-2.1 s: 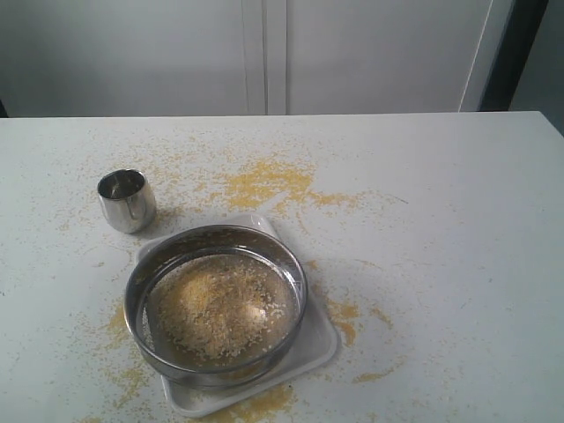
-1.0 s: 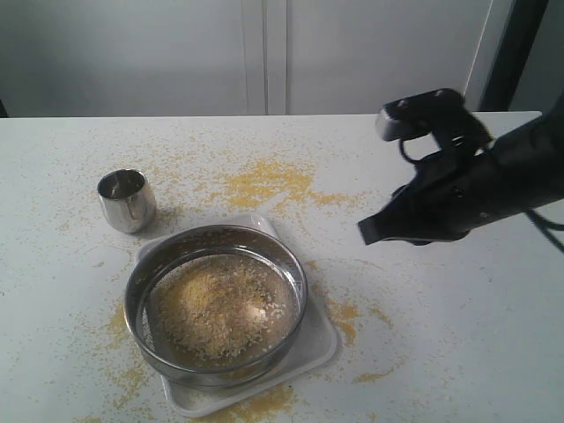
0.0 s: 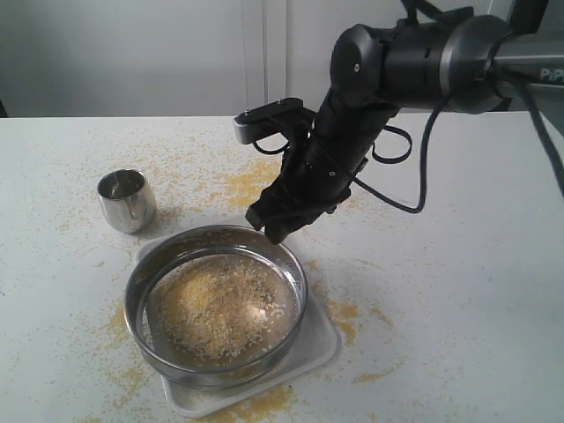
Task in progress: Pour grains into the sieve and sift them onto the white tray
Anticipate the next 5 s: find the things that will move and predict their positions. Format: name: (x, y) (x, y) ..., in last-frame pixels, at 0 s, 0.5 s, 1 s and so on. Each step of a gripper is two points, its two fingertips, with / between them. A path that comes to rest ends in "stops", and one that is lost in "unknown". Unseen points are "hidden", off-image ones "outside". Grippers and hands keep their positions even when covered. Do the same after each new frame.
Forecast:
round metal sieve: (216, 305) (217, 303) (219, 301) (222, 298) (230, 283) (246, 252) (250, 255) (242, 250) stops
white rectangular tray: (234, 313) (235, 311) (236, 309) (238, 306) (240, 300) stops
robot's right gripper: (271, 238)/(302, 220) (266, 256)/(299, 237) (272, 253)/(295, 239) (277, 257)/(290, 249) (281, 238)/(284, 237) (300, 219)/(302, 218) (302, 215)/(305, 214) (301, 214)/(304, 212) (297, 212)/(299, 211) (299, 214)/(302, 213) (297, 222)/(300, 221)

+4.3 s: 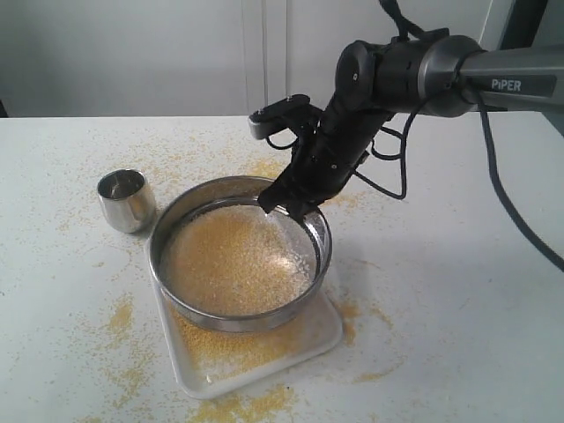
round metal sieve: (240, 253) (238, 252) (237, 251) (234, 235) (234, 230) (237, 234) (236, 232) (237, 235) (244, 253) (242, 251) (234, 245)
robot's right gripper: (294, 212)/(297, 211) (298, 220)/(300, 219) (297, 222)/(300, 221) (290, 215)/(293, 214) (295, 204)/(298, 202) (296, 208)/(298, 207) (309, 205)/(311, 204) (307, 213)/(309, 212) (305, 215)/(307, 213) (294, 210)/(297, 209) (296, 209)/(299, 208)

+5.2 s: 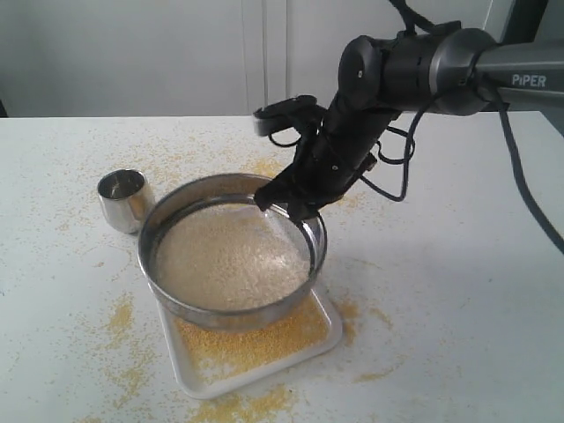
round metal sieve: (233, 252) (234, 273) (237, 244) (236, 243) (235, 257) (235, 266) (234, 271) (227, 258) (226, 255) (232, 239) (222, 280)
robot's right gripper: (294, 217)/(297, 215) (285, 218)/(287, 216) (289, 206)/(291, 205) (301, 205)/(304, 204) (296, 209)/(299, 208) (284, 217)/(287, 216) (291, 215)/(294, 213) (285, 219)/(287, 217) (281, 215)/(284, 214) (294, 210)/(297, 209) (285, 227)/(288, 226)

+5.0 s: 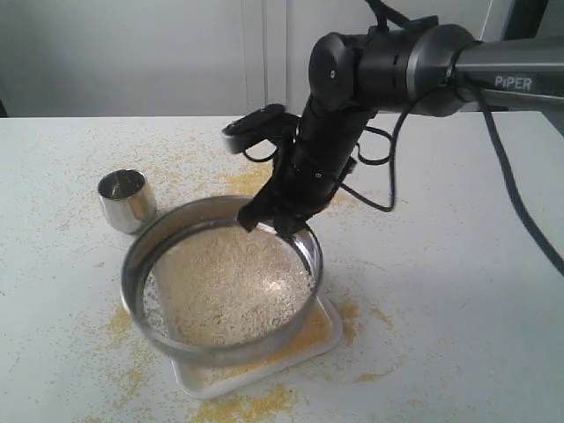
round metal sieve: (222, 280) (224, 269) (227, 258) (225, 285) (236, 271) (236, 243) (221, 253) (230, 300) (225, 238) (231, 293) (226, 289)
robot's right gripper: (285, 227)/(288, 226) (280, 229)/(283, 227) (281, 217)/(284, 216) (291, 212)/(294, 211) (295, 224)/(298, 223) (287, 220)/(290, 218) (278, 211)/(281, 209) (277, 230)/(279, 228) (285, 204)/(288, 203) (284, 236)/(286, 234) (272, 212)/(275, 210)

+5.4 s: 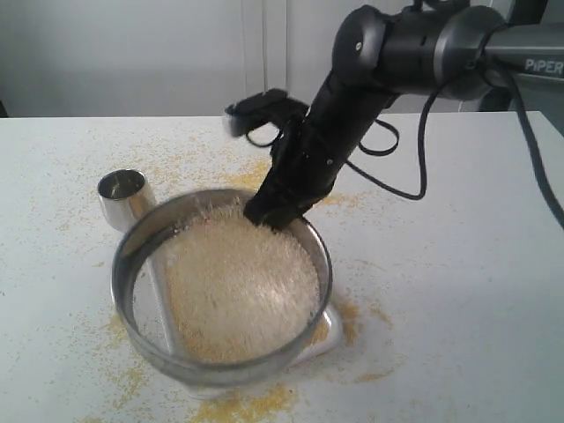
round metal sieve: (221, 286) (231, 264) (284, 201) (337, 160) (345, 179) (337, 190) (333, 194) stops
robot's right gripper: (272, 221)/(274, 219) (291, 227)/(293, 225) (352, 143)/(355, 142) (413, 150)/(417, 150) (402, 161)/(405, 161) (393, 178)/(396, 178) (390, 177)/(405, 175) (415, 132)/(416, 132) (450, 112)/(450, 112) (482, 122)/(482, 122) (534, 126)/(534, 126)

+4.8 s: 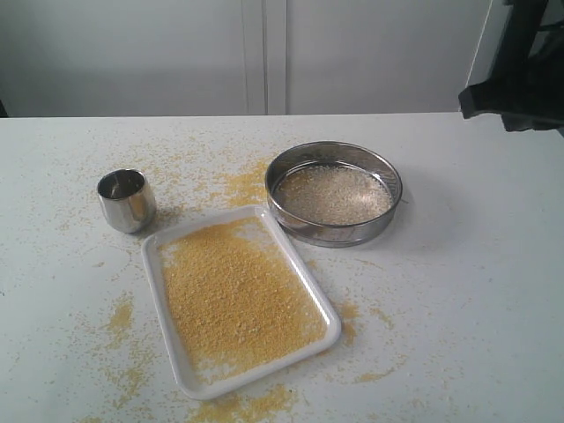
robot's right gripper: (513, 120)/(513, 120) outside outside outside outside outside outside outside stops

